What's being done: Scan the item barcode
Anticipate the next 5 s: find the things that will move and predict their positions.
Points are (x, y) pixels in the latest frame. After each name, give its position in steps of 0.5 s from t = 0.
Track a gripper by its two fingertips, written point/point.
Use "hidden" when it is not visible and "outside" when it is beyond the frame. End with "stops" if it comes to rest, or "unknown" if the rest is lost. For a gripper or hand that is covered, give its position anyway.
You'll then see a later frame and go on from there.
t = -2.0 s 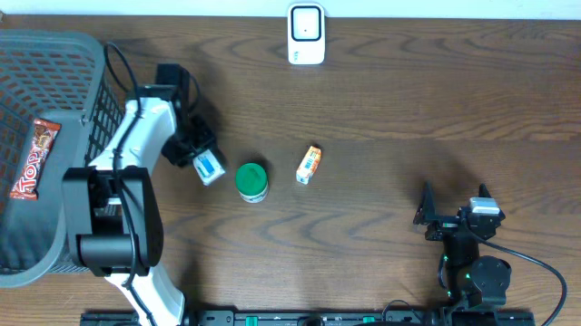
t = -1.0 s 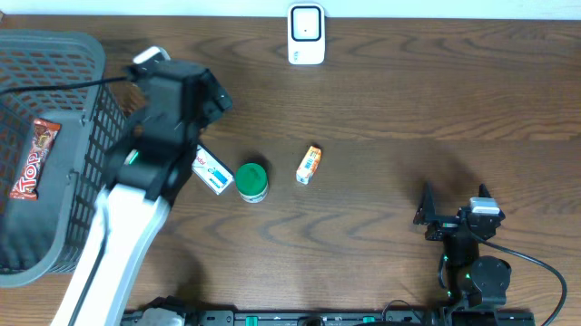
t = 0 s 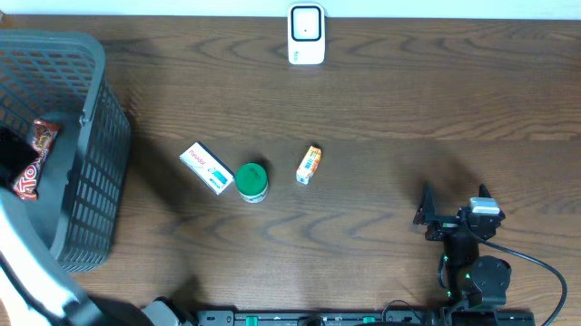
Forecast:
red TOP chocolate bar: (35, 159) (35, 159) (35, 159) (30, 147) (51, 100) (234, 106) (307, 154) (366, 188) (369, 172) (372, 176) (377, 189)
robot's left gripper: outside/(6, 146) outside/(42, 149) (20, 162)/(39, 155) (35, 162)/(39, 160) outside/(2, 80) (265, 110)/(269, 112) (355, 172)/(357, 174) (377, 192)/(379, 194) (369, 163)/(371, 164) (380, 176)/(381, 176) (377, 182)/(391, 171)

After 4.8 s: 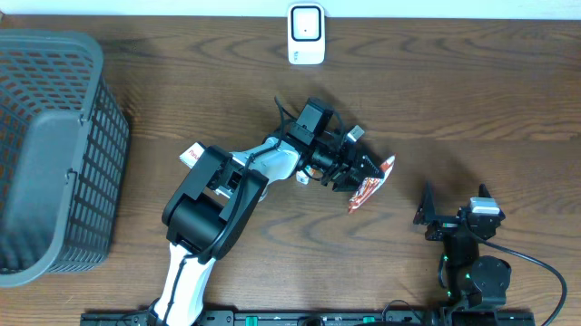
red TOP chocolate bar: (372, 184) (384, 196) (389, 200) stops
robot's left gripper: (375, 183)/(387, 174) (389, 161)/(399, 153) (400, 150)/(406, 151) (351, 159)/(380, 162) (287, 96)/(332, 116) (103, 22)/(187, 25) (76, 53)/(148, 68) (46, 121)/(123, 126) (6, 210)/(104, 199) (5, 207)/(102, 196) (51, 190)/(131, 190)
robot's right gripper: (427, 182)/(477, 184) (427, 182)/(477, 184) (427, 182)/(477, 184) (429, 181)/(480, 185) (404, 188)/(452, 178) (412, 204)/(466, 188) (419, 200)/(474, 186) (431, 169)/(490, 158) (457, 150)/(529, 129) (468, 84)/(554, 43) (418, 74)/(479, 41)

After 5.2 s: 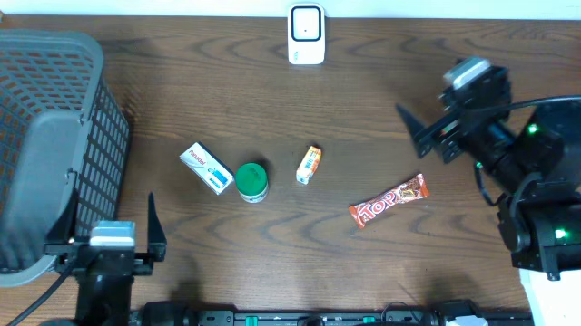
robot's left gripper: (75, 192)/(146, 196) (94, 201)/(157, 207) (107, 212)/(166, 221) stops
robot's right gripper: (397, 105)/(451, 66) (369, 162)/(405, 124) (371, 170)/(406, 131) (370, 186)/(401, 148) (360, 204)/(387, 164) (361, 222)/(384, 183) (359, 228)/(381, 189) (343, 170)/(377, 133) (335, 120)/(383, 87) (321, 195)/(354, 174) (344, 217)/(380, 196)

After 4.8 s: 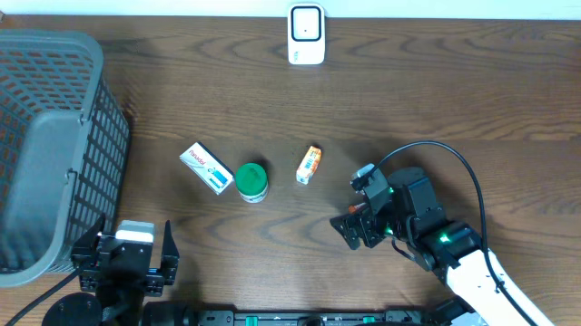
red TOP chocolate bar: (389, 200) (389, 200) (389, 200) (389, 200) (389, 200) (390, 200) hidden (423, 219) stops
robot's right gripper: (332, 222)/(363, 201) (358, 211)/(393, 193) (325, 204)/(357, 204) (352, 212)/(376, 238) (365, 207)/(382, 227) (371, 217)/(371, 217) (383, 222)/(383, 222) (417, 213)/(417, 213) (367, 209)/(410, 226) (368, 235)/(407, 237) (377, 241)/(419, 243)

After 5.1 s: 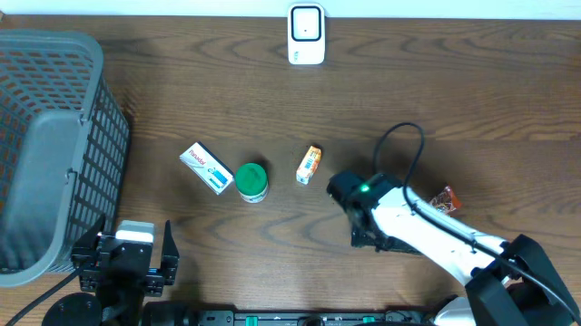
red TOP chocolate bar: (423, 219) (423, 219) (423, 219) (423, 219) (423, 219) (421, 217) (425, 213) (437, 190) (433, 176) stops
robot's right gripper: (374, 240)/(419, 245) (375, 214)/(418, 236) (414, 211)/(442, 247) (451, 196)/(474, 232) (435, 183)/(456, 209) (430, 184)/(438, 199) (438, 202)/(438, 202) (454, 185)/(454, 185) (471, 150)/(472, 151) (443, 148)/(465, 163) (435, 144)/(458, 160)

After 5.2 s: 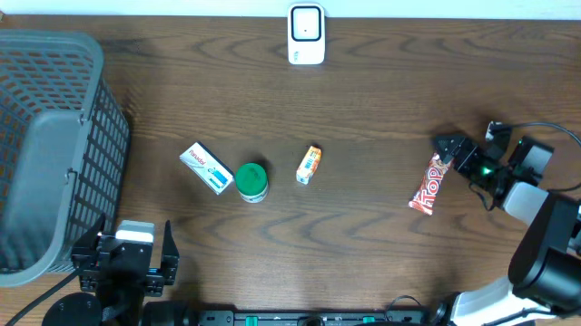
red TOP chocolate bar: (433, 176) (433, 176) (431, 177) (430, 178) (429, 181) (428, 185) (427, 189) (403, 196) (389, 190) stops
robot's right gripper: (436, 137)/(457, 154) (436, 135)/(454, 149) (433, 143)/(448, 153) (431, 145)/(443, 154) (432, 140)/(438, 152) (423, 155)/(424, 159) (420, 165)/(420, 165) (399, 152)/(399, 152) (388, 140)/(412, 144) (349, 174)/(388, 161) (355, 178)/(383, 167)

